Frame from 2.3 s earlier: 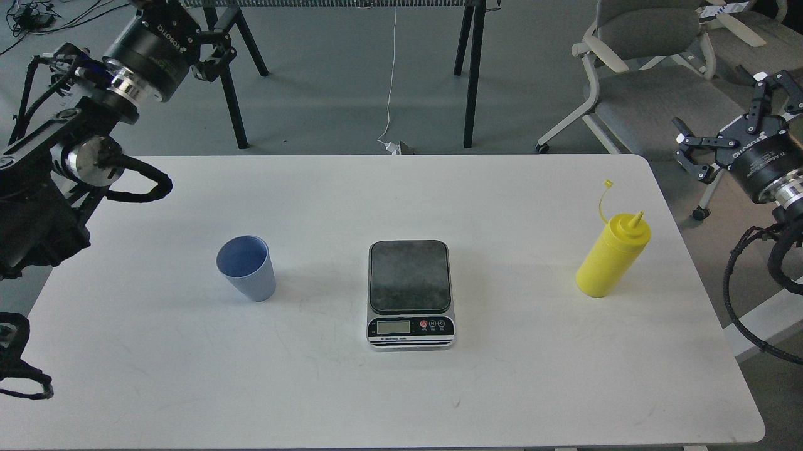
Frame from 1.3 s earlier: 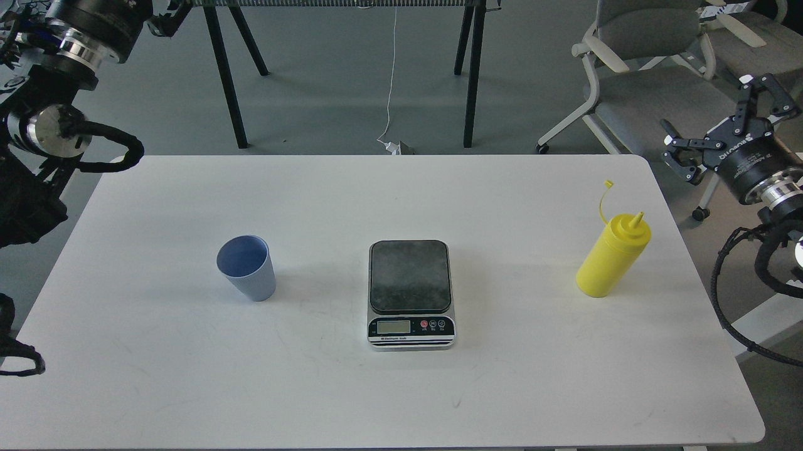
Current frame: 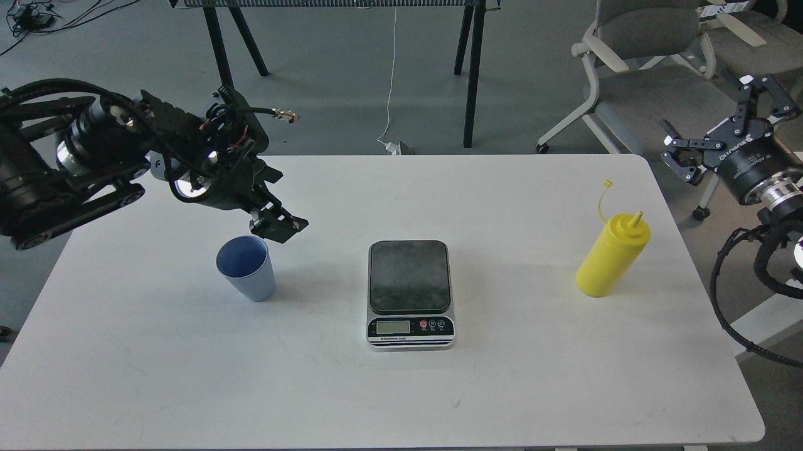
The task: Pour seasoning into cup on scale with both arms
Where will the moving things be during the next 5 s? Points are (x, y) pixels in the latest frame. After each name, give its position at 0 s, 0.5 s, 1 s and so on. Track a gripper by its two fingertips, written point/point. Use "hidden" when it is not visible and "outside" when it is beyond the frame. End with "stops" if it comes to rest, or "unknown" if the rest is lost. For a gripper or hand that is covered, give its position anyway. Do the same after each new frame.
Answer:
blue plastic cup: (247, 268) (247, 268) (247, 268) (247, 268) (246, 268) (239, 269) (238, 263) (263, 228) (360, 224) (419, 242) (417, 247)
robot's left gripper: (304, 226)/(281, 181) (260, 250)/(238, 207) (250, 254)/(226, 216) (255, 259)/(234, 227) (232, 264)/(216, 240) (231, 252)/(227, 247) (232, 251)/(232, 251) (237, 206)/(237, 206) (384, 207)/(384, 207) (423, 230)/(423, 230) (411, 230)/(411, 229)
robot's right gripper: (729, 72)/(670, 118) (725, 77)/(666, 123) (725, 82)/(667, 127) (727, 82)/(669, 127) (727, 84)/(669, 129) (727, 87)/(669, 132) stops

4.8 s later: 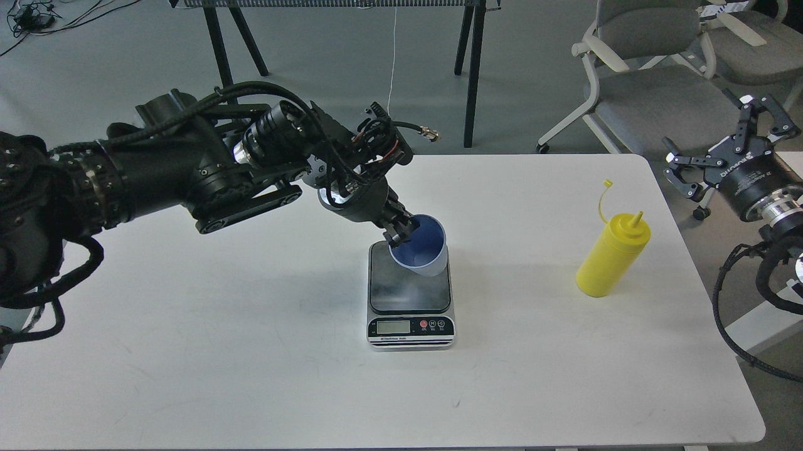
robot's left gripper: (415, 228)/(415, 227) (410, 236)/(409, 233) (407, 241)/(404, 236) (404, 247)/(394, 229) (436, 240)/(408, 207) (482, 114)/(440, 106) outside (221, 6)/(232, 60) (225, 32)/(234, 82) (229, 56)/(236, 104) (233, 61)/(240, 109)
robot's right gripper: (730, 92)/(672, 136) (731, 93)/(673, 137) (732, 96)/(674, 140) (731, 98)/(673, 142) (730, 100)/(672, 144) (745, 89)/(684, 133) (739, 90)/(680, 135) (783, 47)/(706, 90) outside outside/(765, 234) (746, 296)/(684, 303)

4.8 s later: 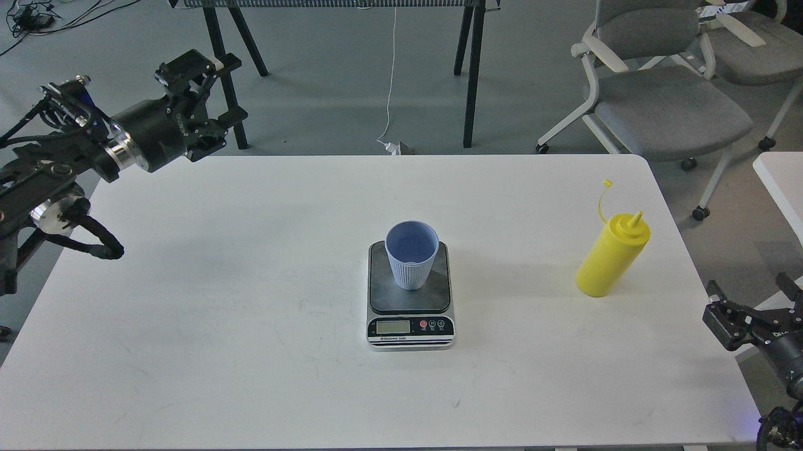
yellow squeeze bottle: (614, 254) (614, 254) (614, 254) (614, 254) (614, 254) (614, 254) (615, 253) (607, 240) (615, 76) (518, 57) (480, 87)
robot's left gripper: (231, 57)/(239, 105) (233, 69)/(239, 116) (233, 72)/(239, 119) (232, 80)/(239, 126) (232, 82)/(239, 128) (233, 90)/(239, 135) (233, 94)/(239, 139) (232, 98)/(238, 143) (239, 98)/(245, 143) stops
robot's right gripper: (783, 279)/(718, 284) (714, 297)/(655, 305) (676, 280)/(621, 291) (658, 272)/(604, 282) (641, 265)/(589, 276) (638, 248)/(586, 260) (637, 242)/(591, 253) (598, 241)/(598, 241) (619, 33)/(618, 34) (493, 54)/(493, 55) (421, 106)/(421, 106)

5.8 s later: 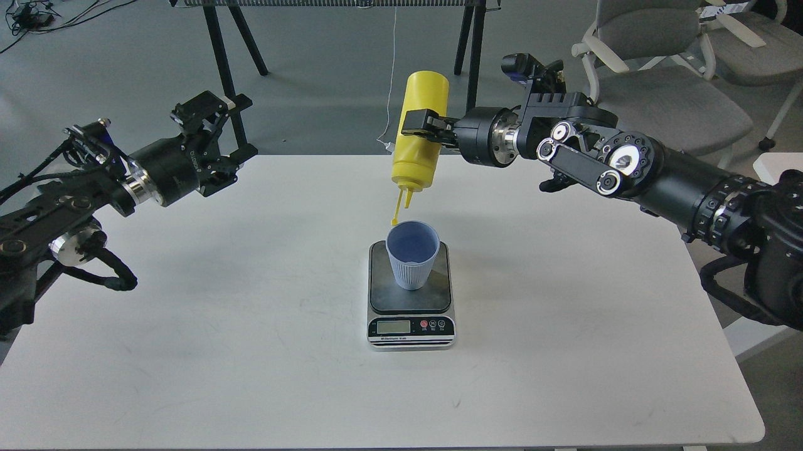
yellow squeeze bottle: (419, 133) (419, 133) (415, 110) hidden (706, 79) (652, 207) (630, 235) (611, 239) (610, 243) (605, 246) (600, 248)
robot's left gripper: (243, 98)/(250, 143) (242, 98)/(249, 143) (241, 97)/(248, 143) (240, 99)/(247, 144) (244, 108)/(250, 152) stops
robot's right gripper: (410, 128)/(410, 129) (410, 128)/(410, 129) (406, 102)/(407, 102) outside (738, 77)/(737, 77) (644, 203)/(643, 203) (622, 226)/(621, 226) (607, 231)/(600, 232) (612, 238)/(596, 239) (626, 240)/(577, 242) (618, 238)/(568, 241)

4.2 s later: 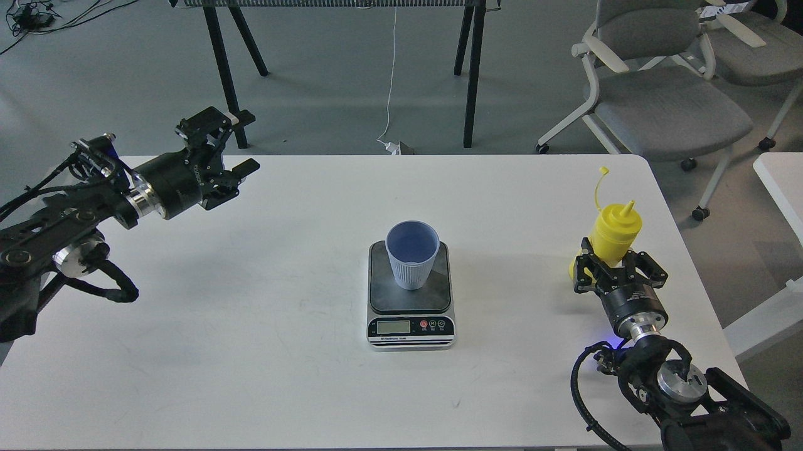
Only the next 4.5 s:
robot's left gripper: (246, 114)/(252, 158) (244, 113)/(250, 157) (241, 114)/(247, 158) (239, 116)/(245, 160) (240, 115)/(246, 159) (248, 103)/(256, 148) (243, 68)/(254, 116) (227, 50)/(245, 101) (227, 52)/(245, 102) (227, 59)/(245, 109)
robot's right gripper: (622, 241)/(584, 243) (623, 237)/(572, 239) (627, 241)/(576, 245) (678, 264)/(622, 267) (743, 286)/(677, 293) outside/(763, 181) (765, 55)/(692, 98) (695, 69)/(633, 109) (690, 75)/(629, 114) (688, 80)/(628, 117)

